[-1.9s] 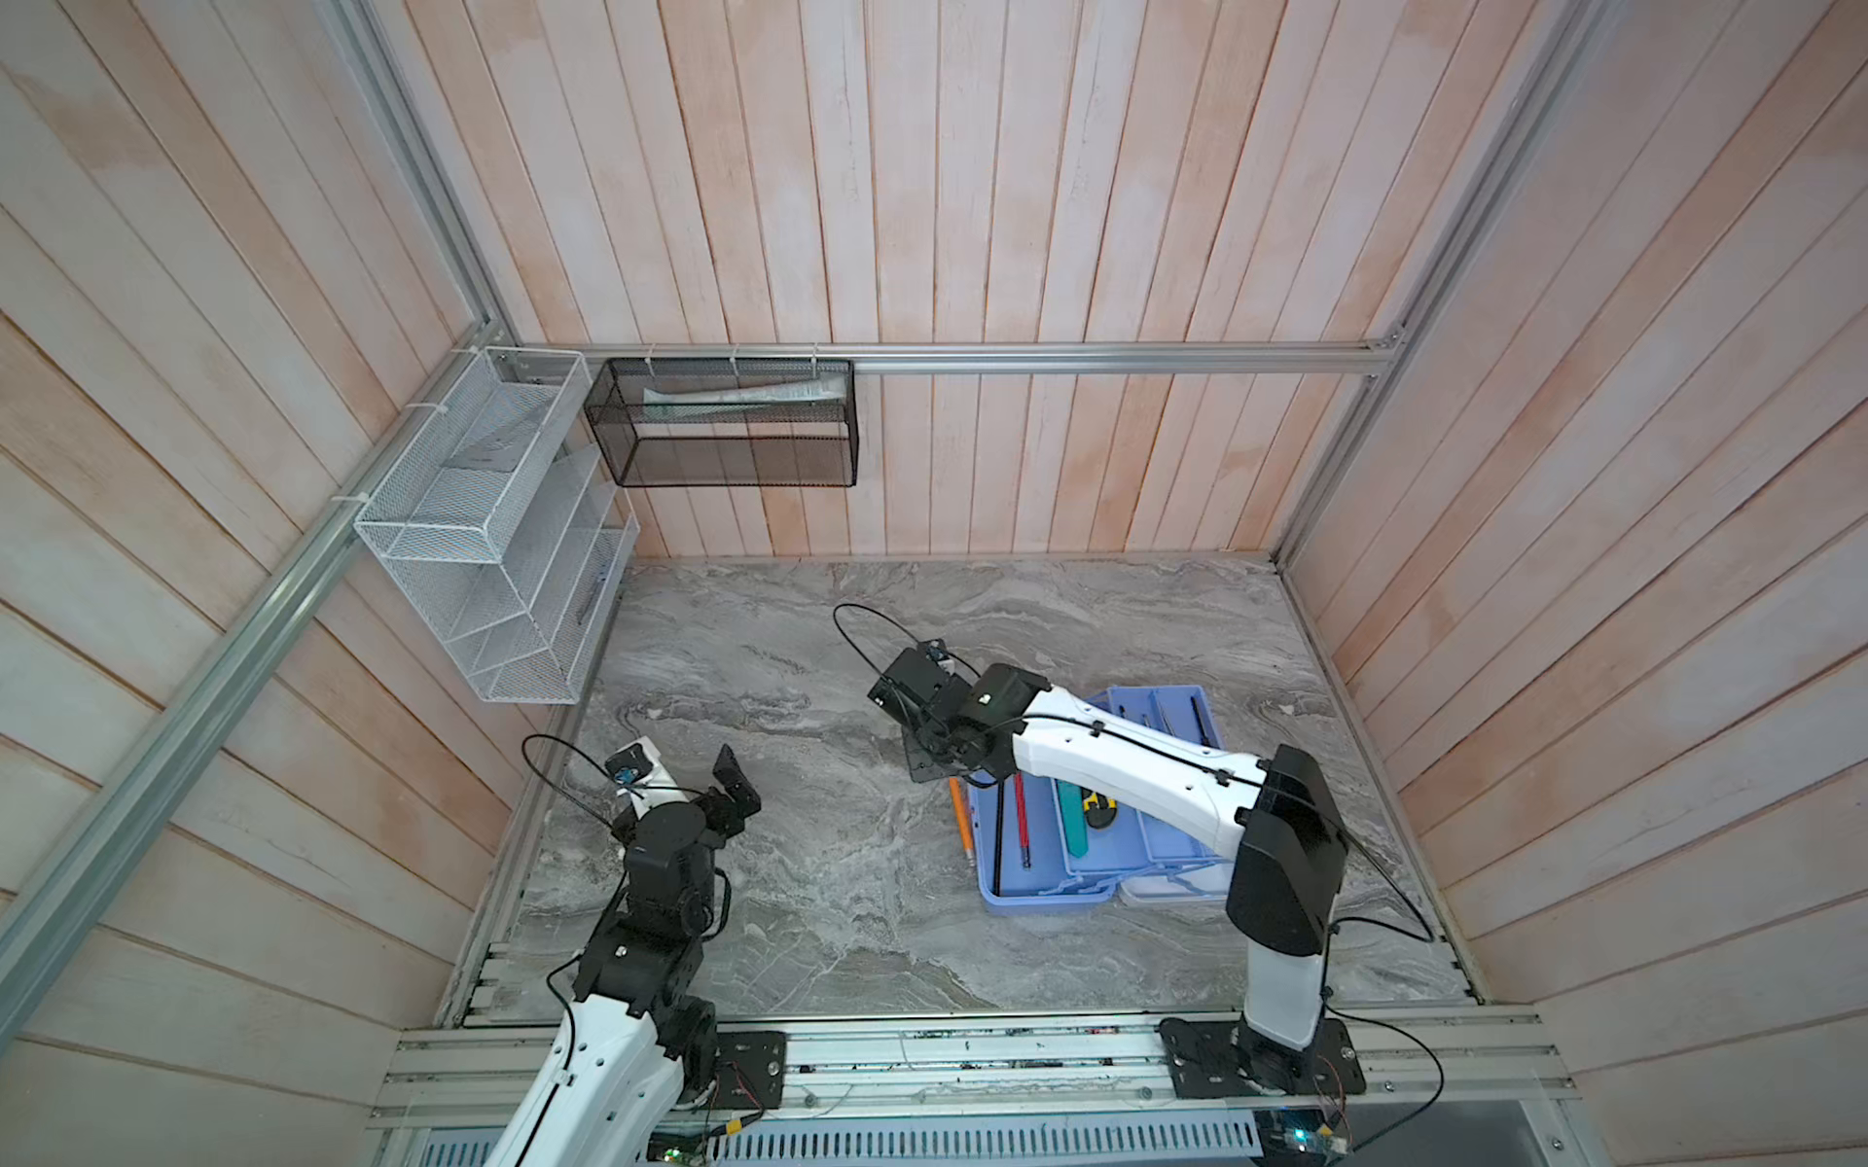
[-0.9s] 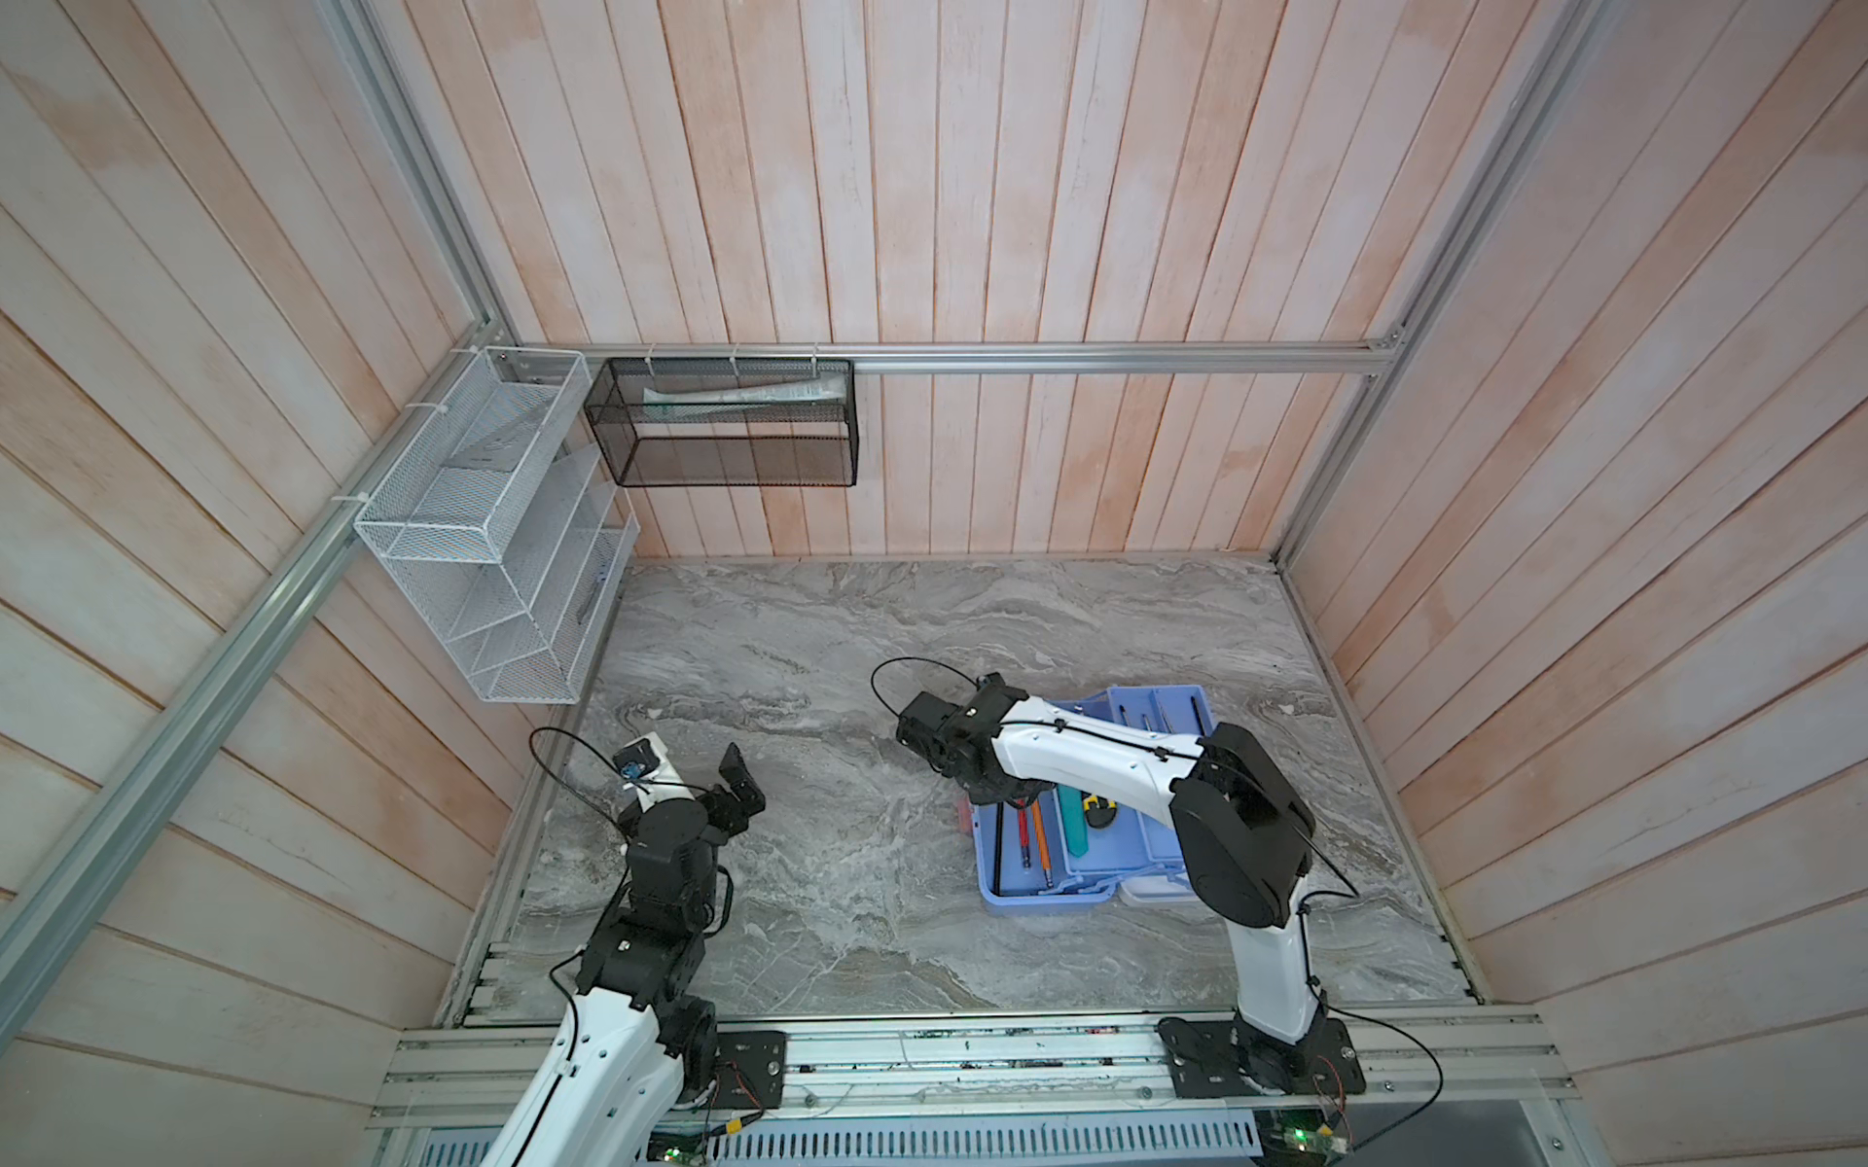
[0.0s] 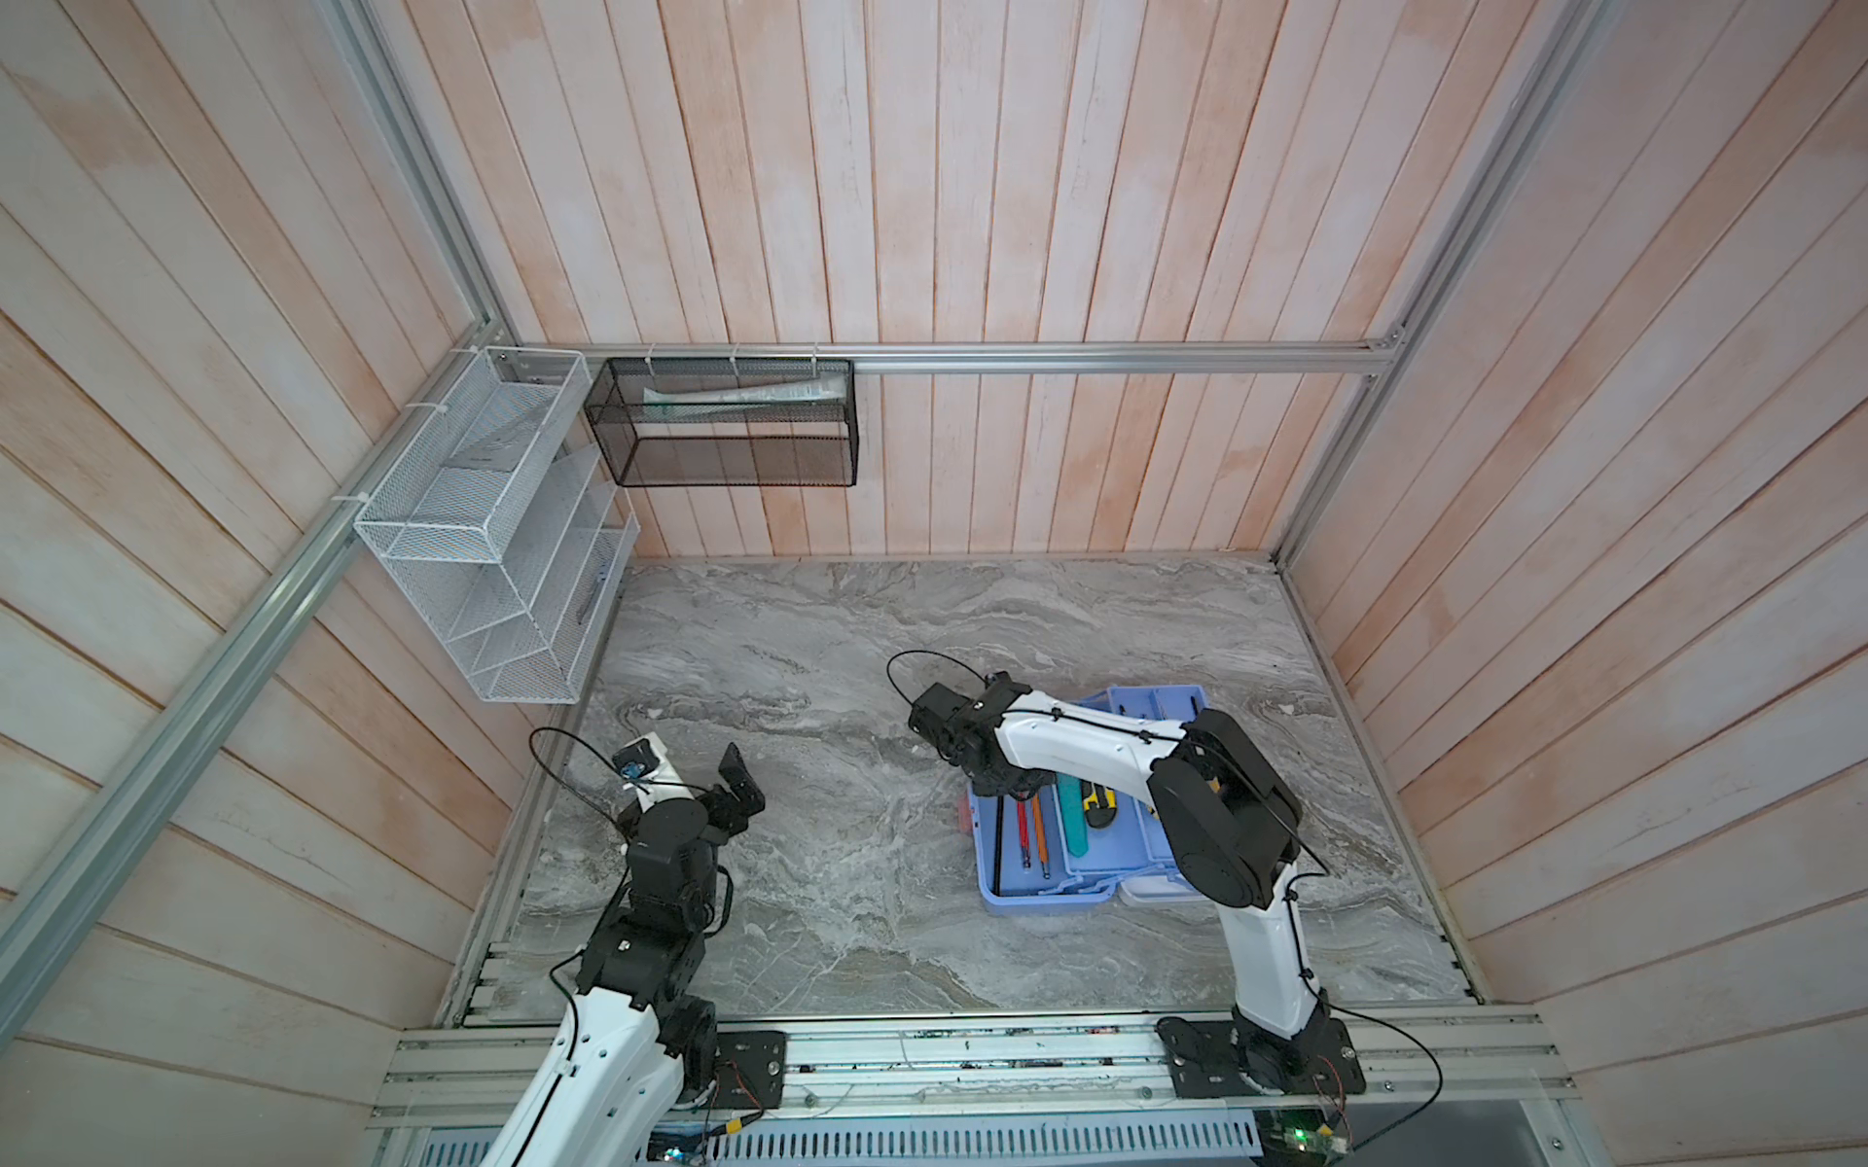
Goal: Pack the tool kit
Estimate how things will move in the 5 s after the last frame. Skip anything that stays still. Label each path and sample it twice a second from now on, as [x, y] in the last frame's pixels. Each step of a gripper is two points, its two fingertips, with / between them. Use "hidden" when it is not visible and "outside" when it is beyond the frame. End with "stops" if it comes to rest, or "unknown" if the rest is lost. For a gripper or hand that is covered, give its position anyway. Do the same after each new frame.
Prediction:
orange hex key: [1036, 808] [1036, 808] [1036, 808] [1036, 808] [1036, 808] [983, 804] [930, 800] [922, 799] [922, 799] [918, 799] hidden
blue toolbox with white lid: [1109, 796] [1109, 796] [1109, 796] [1109, 796] [1109, 796] [1050, 798] [992, 799] stops
left gripper: [651, 735]/[733, 741] [733, 741]/[788, 738] [963, 750]/[969, 764] [992, 759]/[998, 773] [978, 764]/[984, 779] [922, 752]/[928, 767] [866, 740]/[871, 754] [844, 750]/[850, 763] [845, 763]/[850, 774] stops
right gripper: [1024, 794]/[1045, 791] [1022, 785]/[1042, 782] [1071, 764]/[1086, 767] [1112, 782]/[1124, 791] [1135, 779]/[1147, 791] [1145, 780]/[1153, 797] [1155, 782]/[1158, 804] [1128, 791]/[1131, 807] [1110, 790]/[1113, 802] [1104, 790]/[1107, 799] [1102, 776]/[1105, 783]

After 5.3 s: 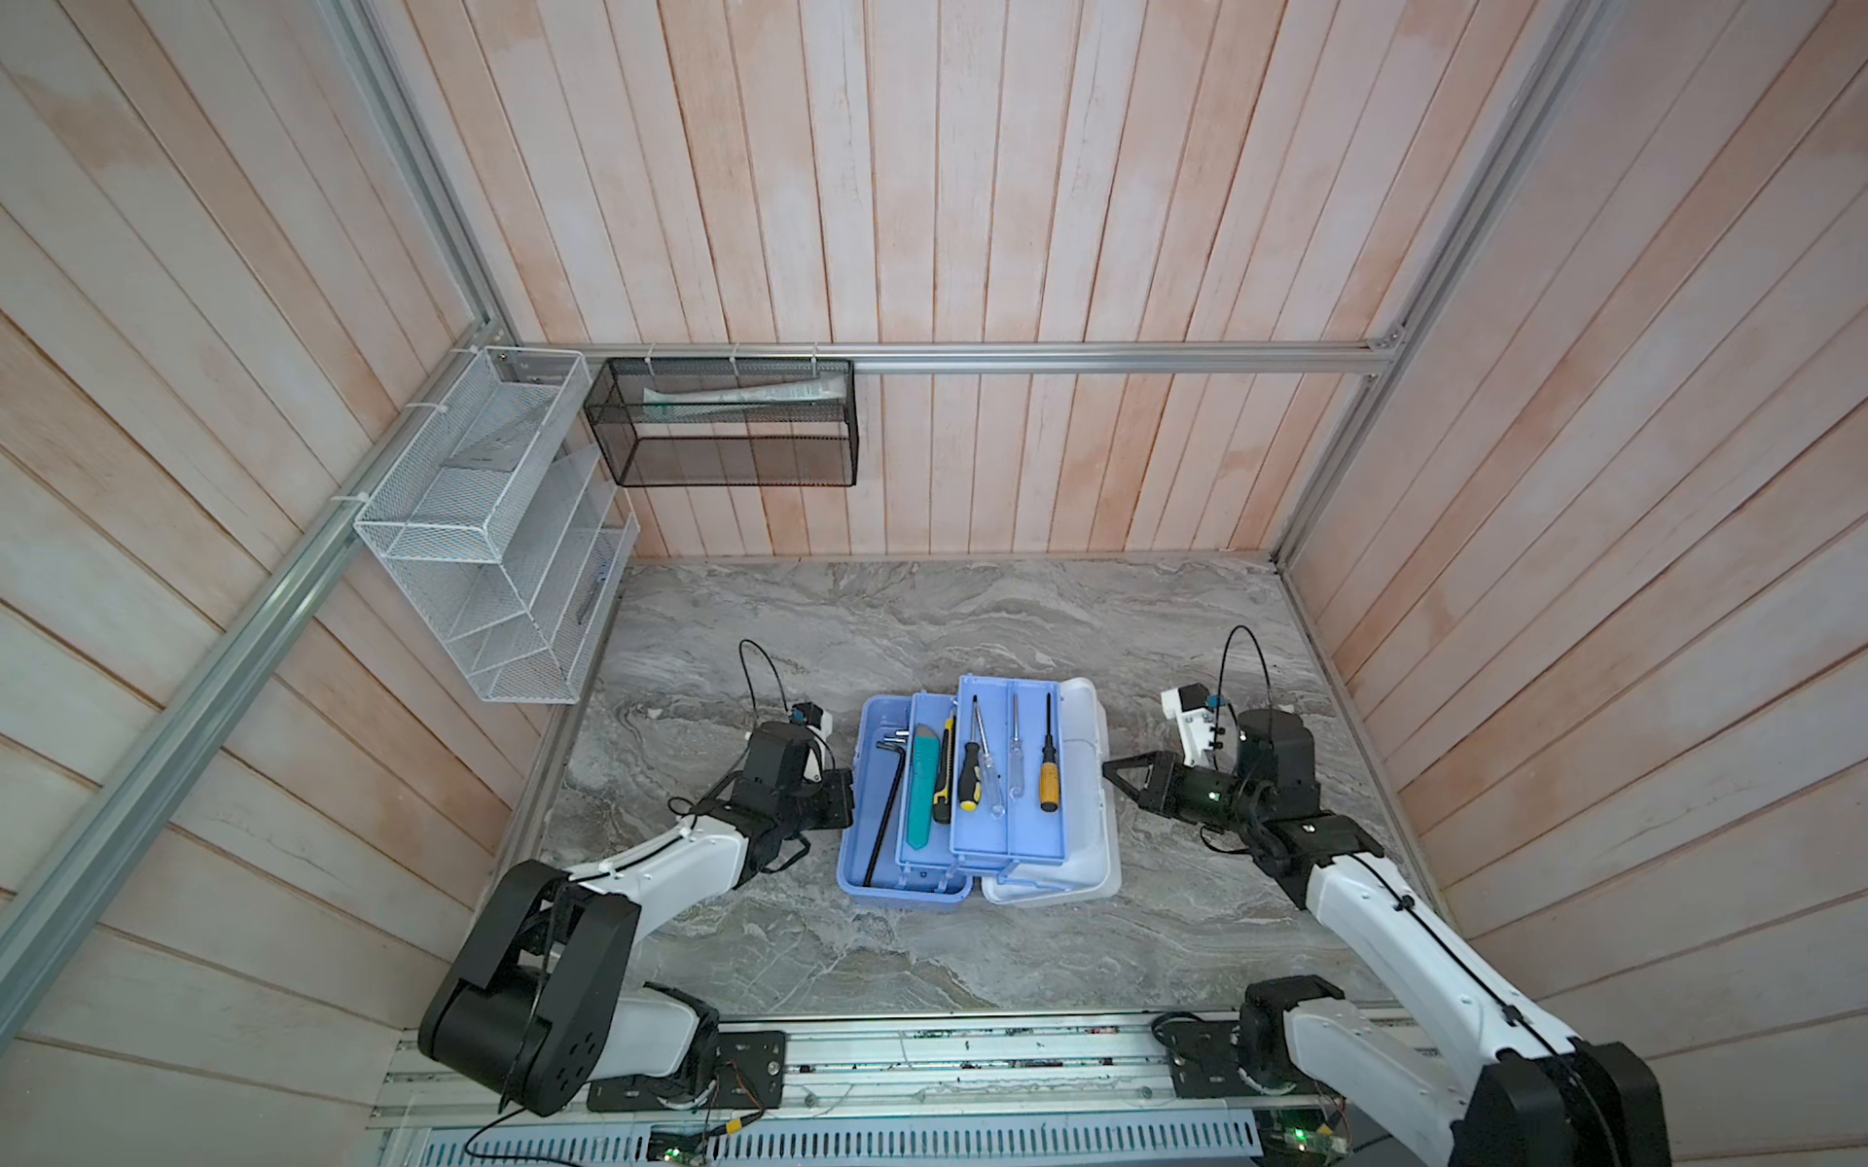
blue toolbox with white lid: [978, 794] [975, 785] [950, 785] [942, 786] [925, 791] [918, 794] [941, 796] [954, 796] stops
left gripper: [846, 770]/[852, 782] [846, 767]/[852, 779] [844, 772]/[850, 784] [838, 774]/[845, 787] [822, 766]/[832, 780] [808, 768]/[819, 779] [864, 801]/[871, 811] [888, 819]/[894, 829] [882, 817]/[887, 829] [905, 849]/[911, 861] [907, 849]/[913, 861]
right gripper: [1100, 764]/[1103, 770] [1068, 744]/[1071, 753] [1003, 725]/[1005, 733] [936, 710]/[939, 719] [861, 698]/[864, 707] [883, 688]/[886, 697] [991, 730]/[994, 739] [1009, 736]/[1012, 744] [960, 726]/[966, 735] stops

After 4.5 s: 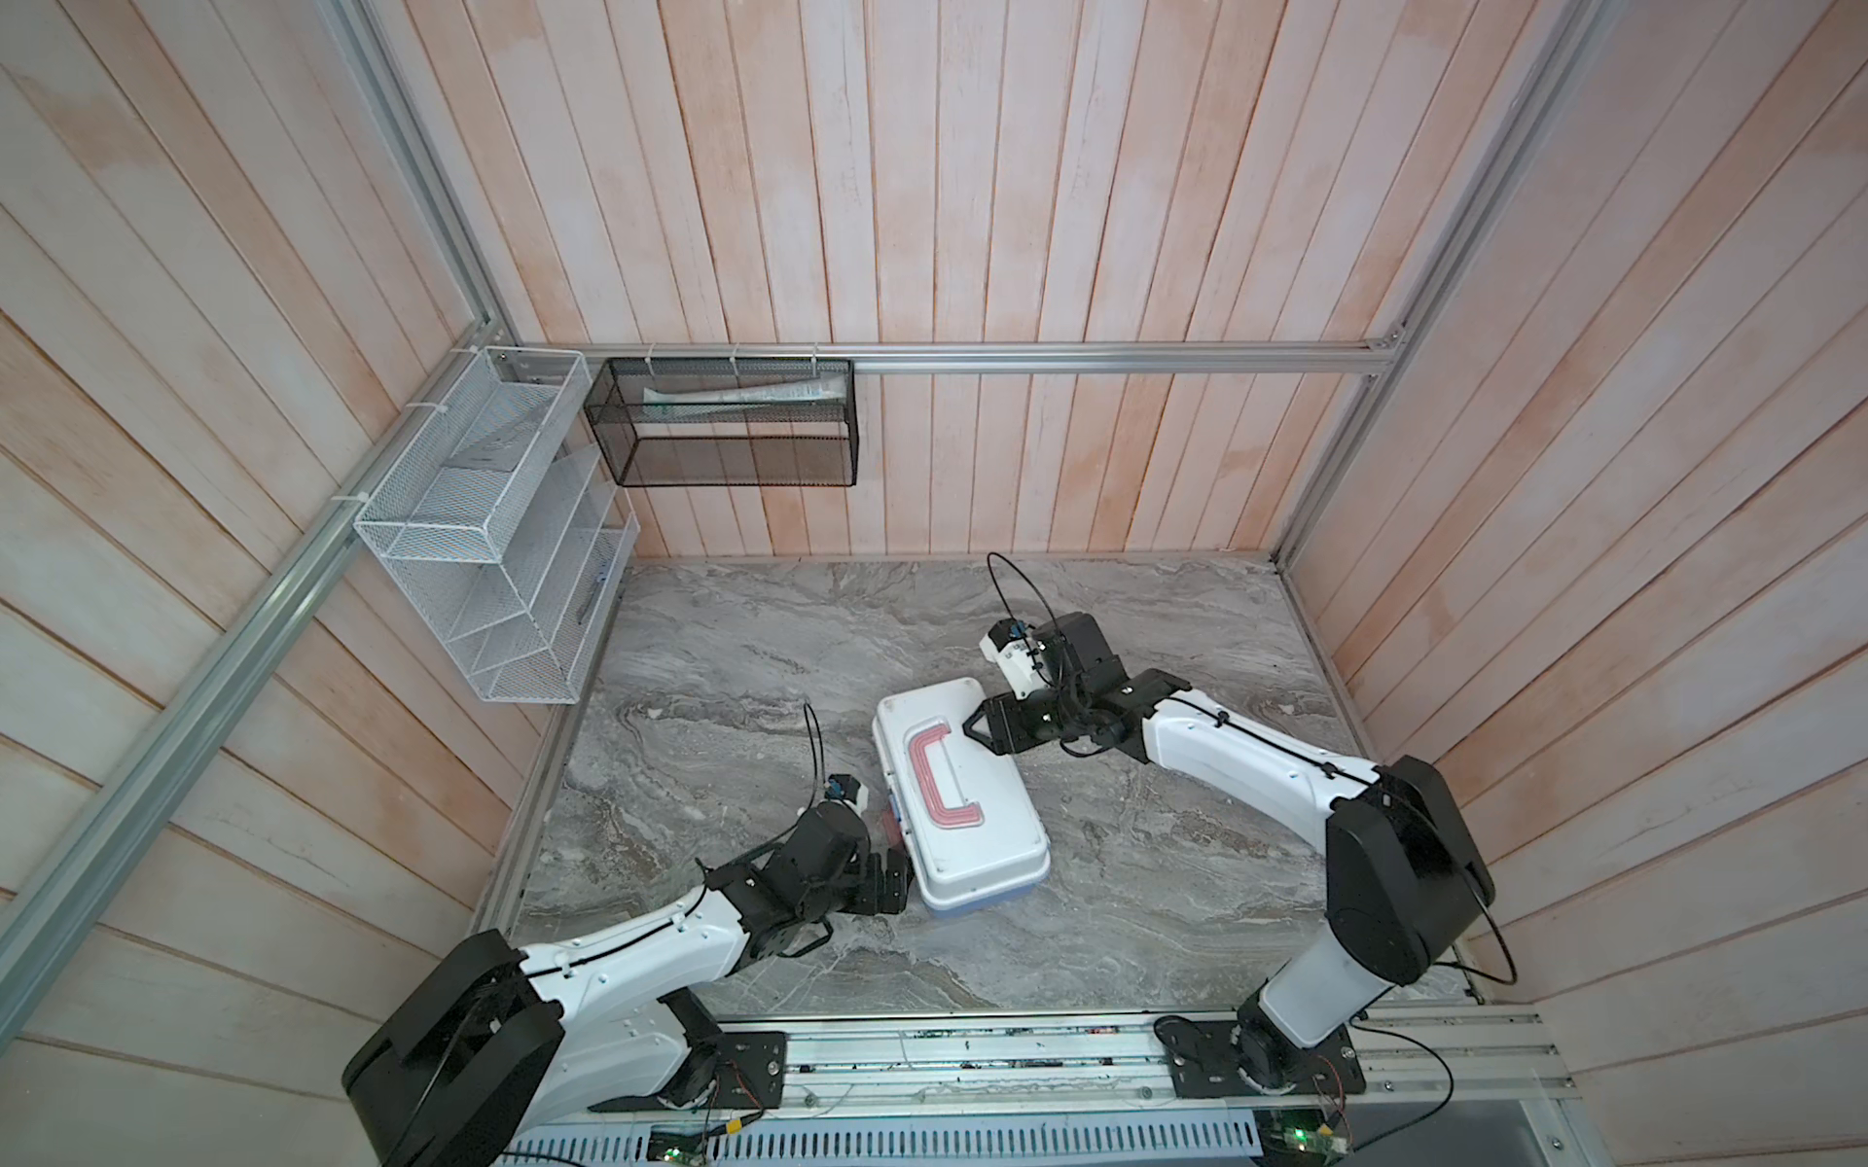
left gripper: [905, 849]/[911, 861] [907, 849]/[913, 861] [908, 844]/[914, 855] [904, 826]/[912, 838] [879, 812]/[890, 819] [840, 803]/[855, 803] [886, 834]/[898, 836] stops
right gripper: [960, 724]/[966, 732] [971, 730]/[974, 739] [977, 739]/[980, 748] [981, 739]/[984, 747] [991, 733]/[994, 742] [1003, 730]/[1006, 738] [1002, 732]/[1005, 741] stops

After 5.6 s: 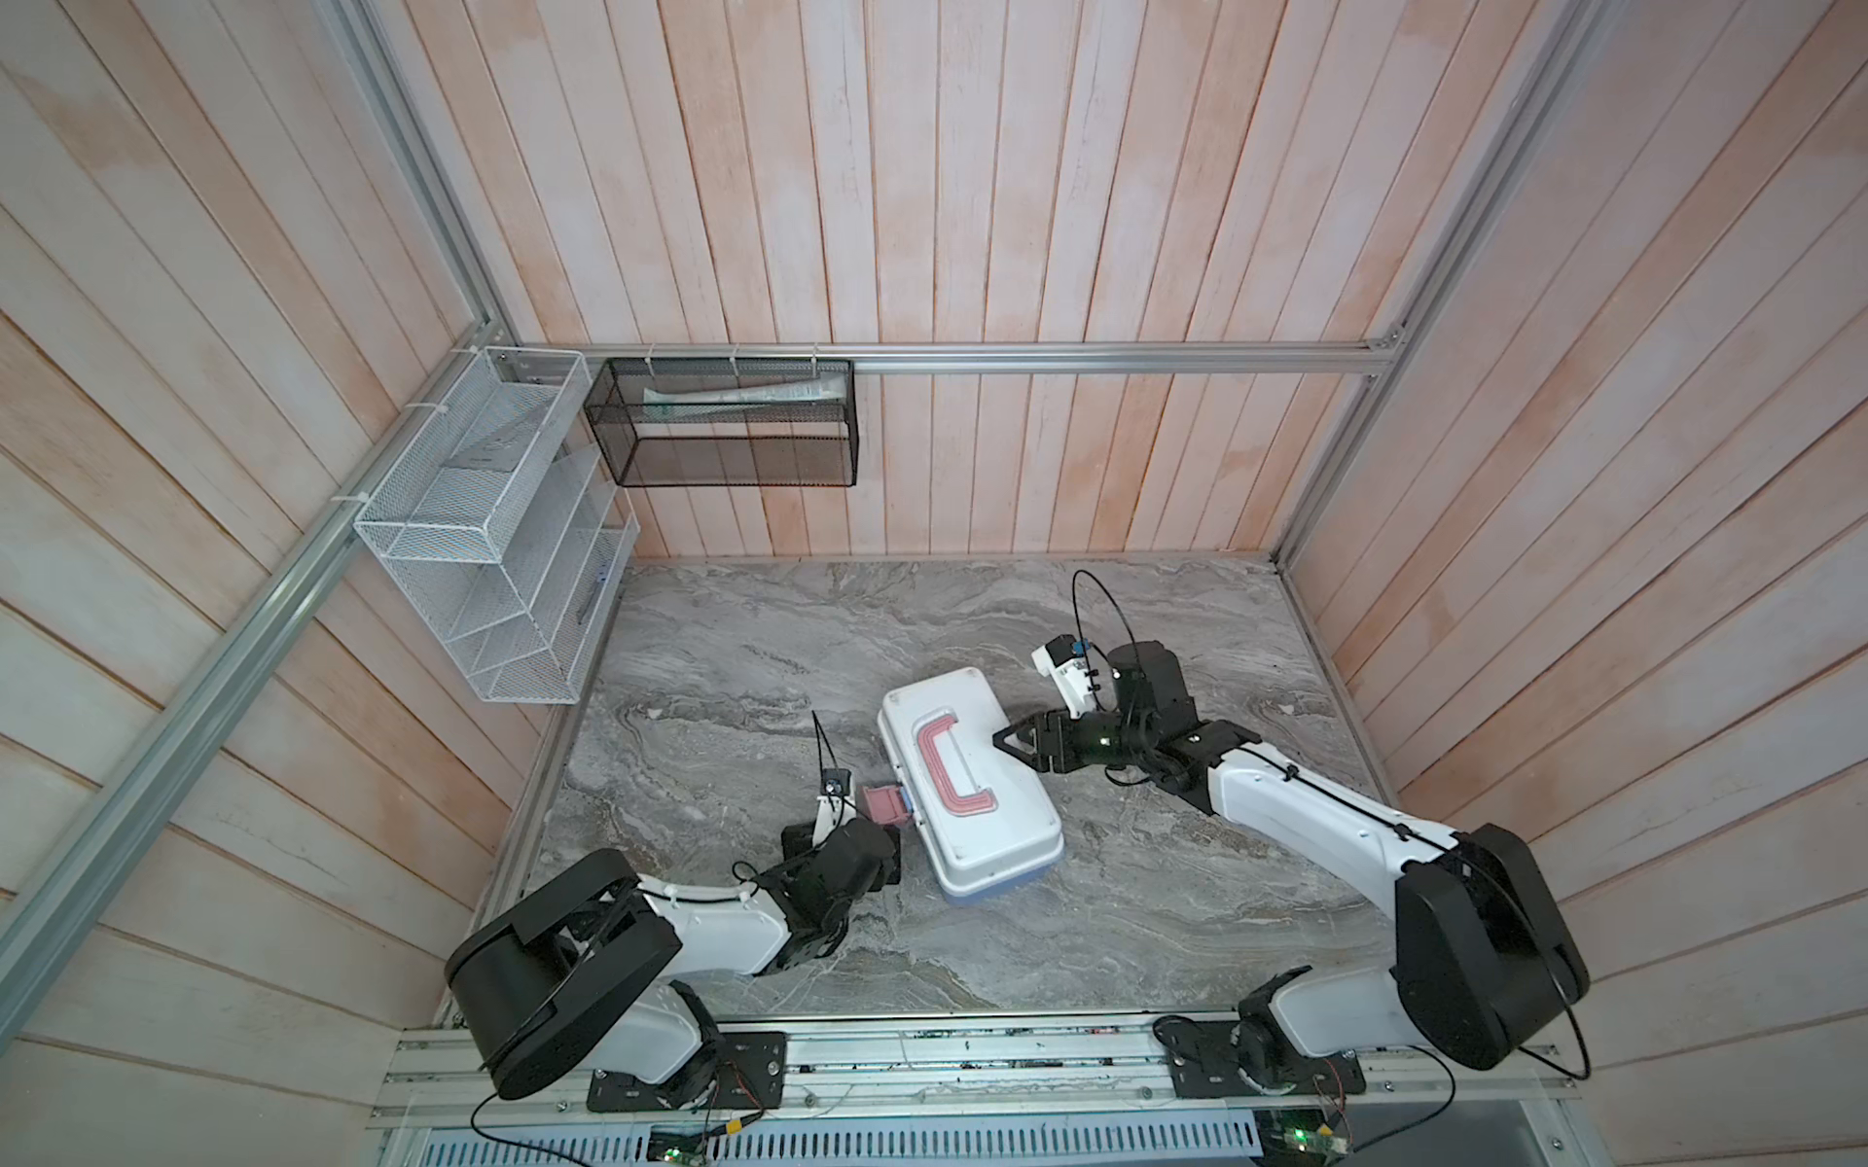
left gripper: [884, 826]/[899, 829] [874, 800]/[887, 799] [886, 795]/[895, 794] [890, 792]/[899, 794] [897, 788]/[905, 791] [903, 788]/[912, 791] [907, 787]/[915, 790] [905, 790]/[914, 793] [914, 802]/[922, 805] [907, 799]/[916, 802] [880, 811]/[890, 817]

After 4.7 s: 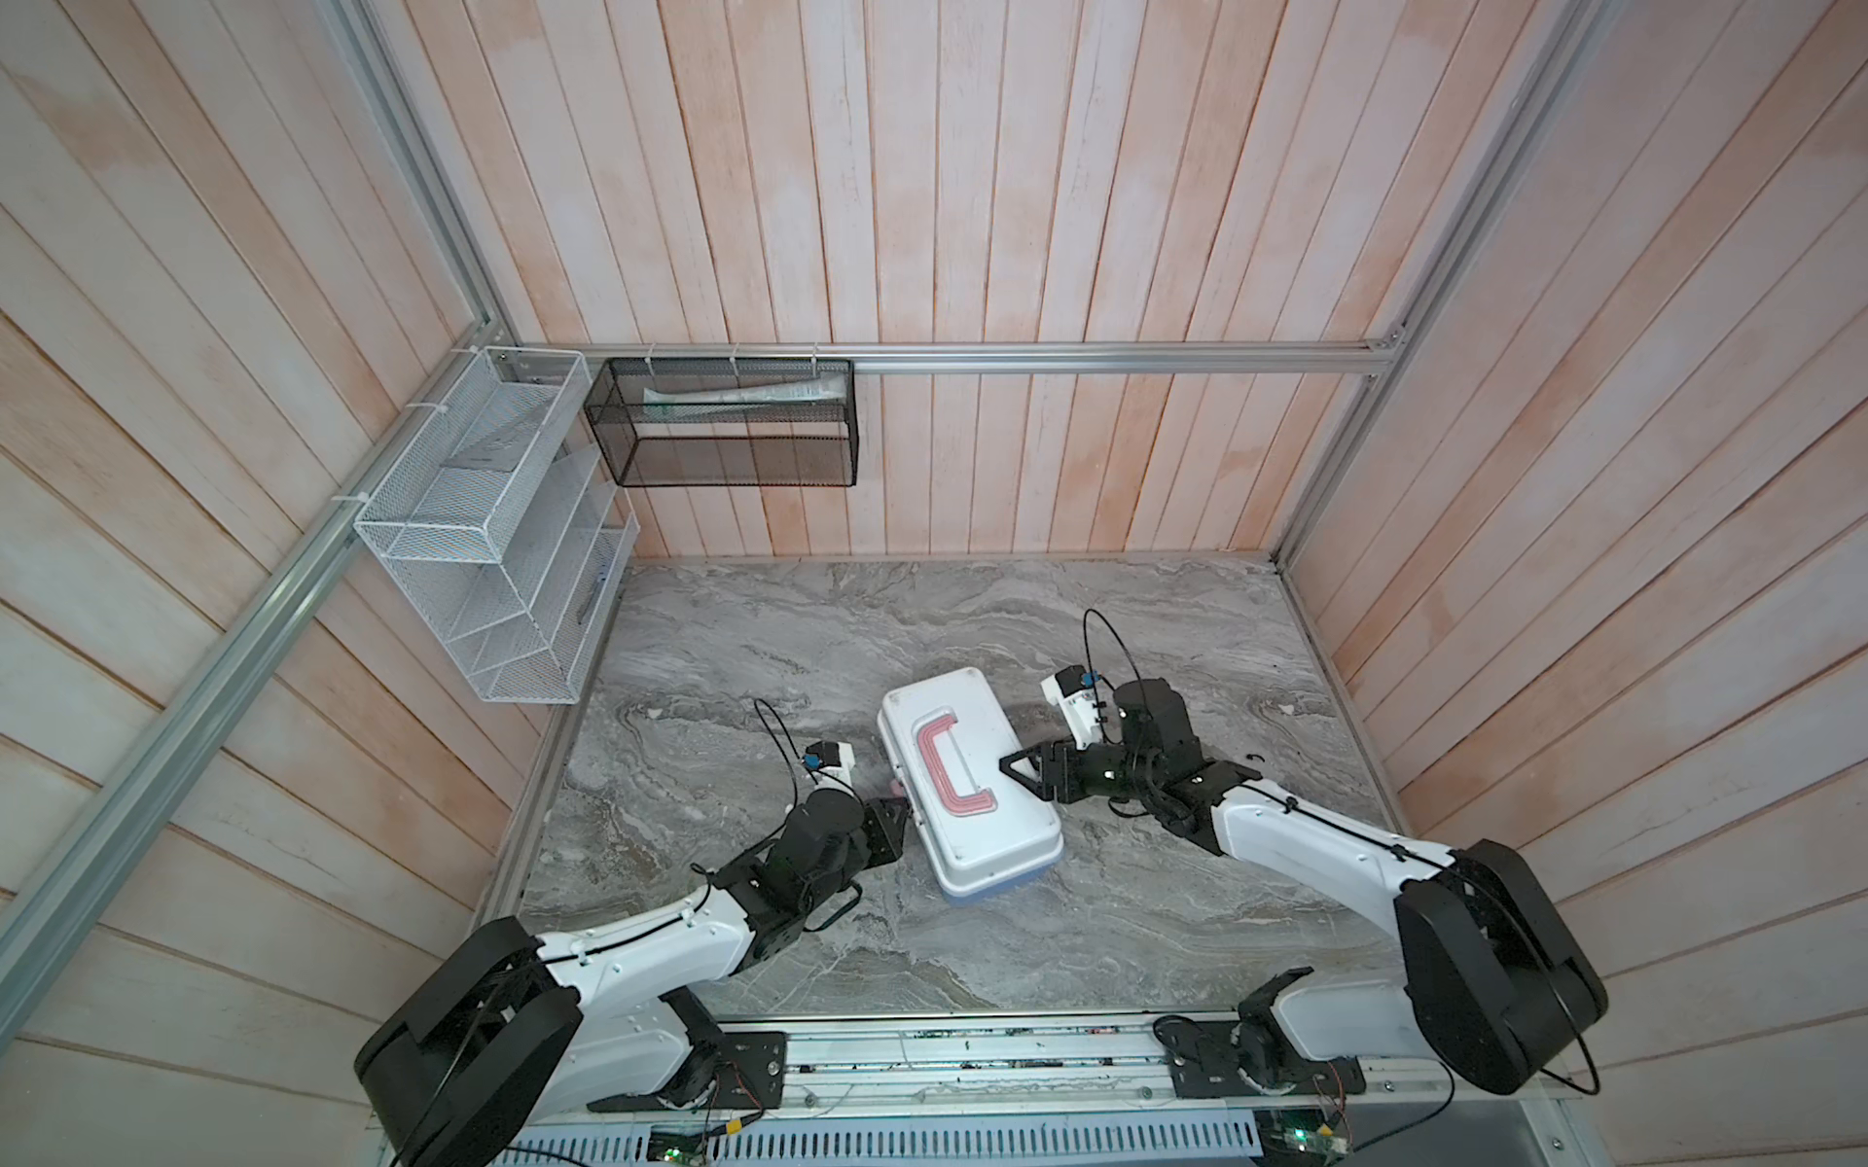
left gripper: [902, 796]/[911, 799] [861, 823]/[873, 831] [884, 850]/[898, 853] [881, 845]/[895, 846] [881, 841]/[896, 841] [894, 843]/[909, 845] [908, 846]/[922, 849] [893, 834]/[908, 834] [887, 814]/[899, 814] [902, 803]/[912, 805] [909, 795]/[918, 798]

